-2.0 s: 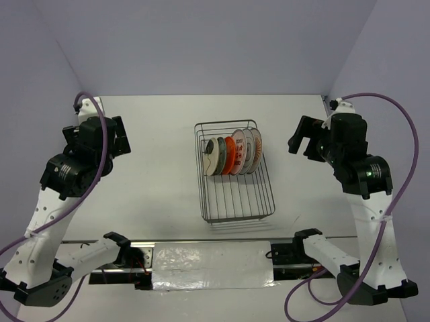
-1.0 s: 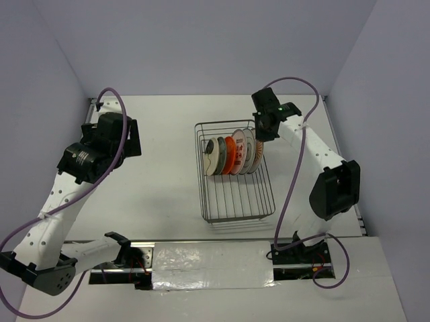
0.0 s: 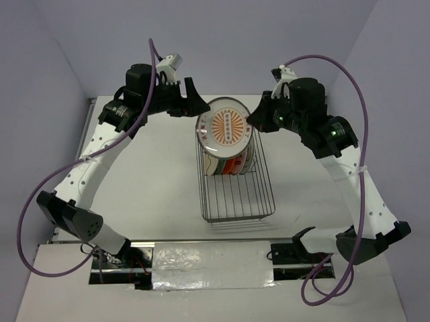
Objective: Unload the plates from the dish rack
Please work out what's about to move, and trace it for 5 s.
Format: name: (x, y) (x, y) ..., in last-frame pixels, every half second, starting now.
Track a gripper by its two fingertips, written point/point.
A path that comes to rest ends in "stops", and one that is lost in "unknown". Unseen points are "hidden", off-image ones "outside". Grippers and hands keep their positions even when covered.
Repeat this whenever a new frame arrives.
white plate with orange sunburst: (224, 127) (185, 134) (145, 139) (146, 142) (146, 142) (146, 142) (146, 142) (146, 141) (148, 137) hidden hidden
white plate with dark rings: (247, 152) (247, 152) (247, 152) (247, 152) (254, 137) (240, 125) (214, 119) (172, 117) (143, 130) (145, 133) (147, 135)
white plate with red characters: (238, 152) (238, 152) (238, 152) (238, 152) (240, 152) (240, 152) (240, 152) (240, 152) (241, 150) (247, 138) (254, 127)
robot's left gripper: (193, 106)/(210, 107) (177, 109)/(177, 109) (125, 139)/(125, 139) (123, 154)/(136, 139) (142, 107)/(162, 99) (190, 116)/(203, 116) (197, 119)/(202, 120) (141, 114)/(141, 113) (130, 136)/(137, 129) (119, 154)/(135, 140) (119, 138)/(140, 127)
robot's right gripper: (249, 118)/(249, 118) (227, 113)/(247, 116) (252, 124)/(269, 124) (252, 138)/(262, 137) (264, 127)/(264, 127) (282, 109)/(282, 109) (233, 111)/(233, 111) (244, 111)/(268, 116) (253, 126)/(278, 128) (245, 136)/(261, 134) (250, 144)/(250, 144)

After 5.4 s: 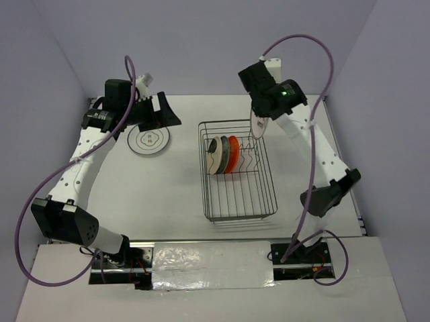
white plate with red characters: (259, 117) (225, 111) (181, 107) (148, 134) stops
orange plate: (231, 154) (231, 154) (231, 154) (231, 154) (231, 154) (232, 154) (235, 143) (229, 120) (190, 125) (166, 181) (168, 190)
robot's left gripper: (162, 125)/(180, 121) (186, 111)/(195, 110) (164, 107)/(164, 107) (133, 136)/(139, 131) (122, 156)/(140, 145) (121, 141)/(142, 130) (137, 134)/(157, 126) (173, 109)/(186, 108) (179, 115)/(179, 115) (155, 183)/(155, 183) (140, 196)/(159, 186)
robot's right gripper: (271, 109)/(271, 109) (239, 113)/(239, 113) (226, 107)/(248, 112) (243, 129)/(268, 131) (236, 148)/(255, 146) (238, 149)/(243, 148) (253, 129)/(253, 129) (244, 119)/(244, 118) (203, 111)/(221, 110) (227, 124)/(242, 123) (229, 144)/(238, 142)

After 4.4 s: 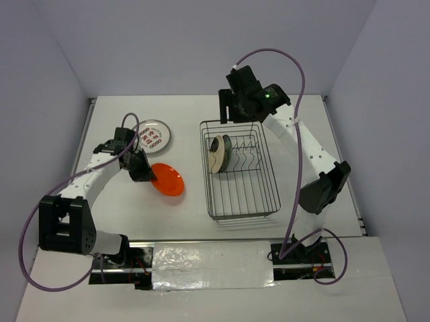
orange plate: (166, 179) (168, 190) (169, 192) stops
blue-green patterned plate: (224, 154) (225, 153) (230, 148) (251, 118) (200, 117) (179, 147) (169, 188) (170, 192) (170, 193) (170, 193) hidden
cream plate with black patch: (216, 154) (217, 154) (219, 154) (219, 154) (219, 154) (219, 154) (219, 154) (221, 152) (232, 128) (194, 128) (185, 149)
robot's left gripper: (155, 179)/(155, 179) (142, 199)/(161, 189) (130, 158)/(151, 148) (153, 127)/(171, 120) (182, 114)/(187, 113) (161, 159)/(161, 159) (142, 190)/(162, 181) (137, 154)/(158, 146) (164, 128)/(180, 125) (182, 128)/(183, 128) (161, 177)/(162, 177)
robot's right gripper: (224, 120)/(243, 119) (230, 143)/(239, 141) (238, 143)/(238, 142) (264, 108)/(265, 108) (212, 111)/(213, 111) (216, 115)/(240, 115) (219, 143)/(239, 137) (230, 142)/(230, 142) (249, 121)/(249, 121) (213, 122)/(213, 122) (223, 129)/(246, 130)

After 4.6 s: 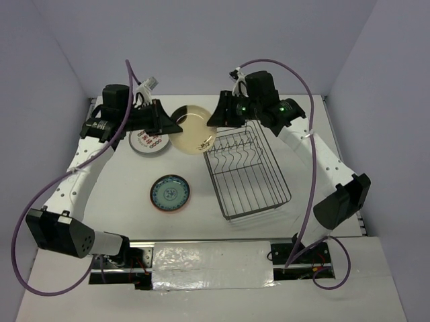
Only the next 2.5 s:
cream plate with black patch: (192, 129) (184, 153) (175, 176) (169, 193) stops
robot's left gripper: (180, 129)/(181, 129) (159, 186)/(161, 186) (136, 172)/(157, 164) (81, 150)/(108, 138) (66, 173)/(94, 158) (66, 173)/(93, 158)
robot's right gripper: (207, 123)/(216, 124) (227, 132)/(251, 132) (243, 136)/(268, 135) (308, 146)/(337, 152) (323, 163)/(353, 171) (318, 168)/(347, 175)

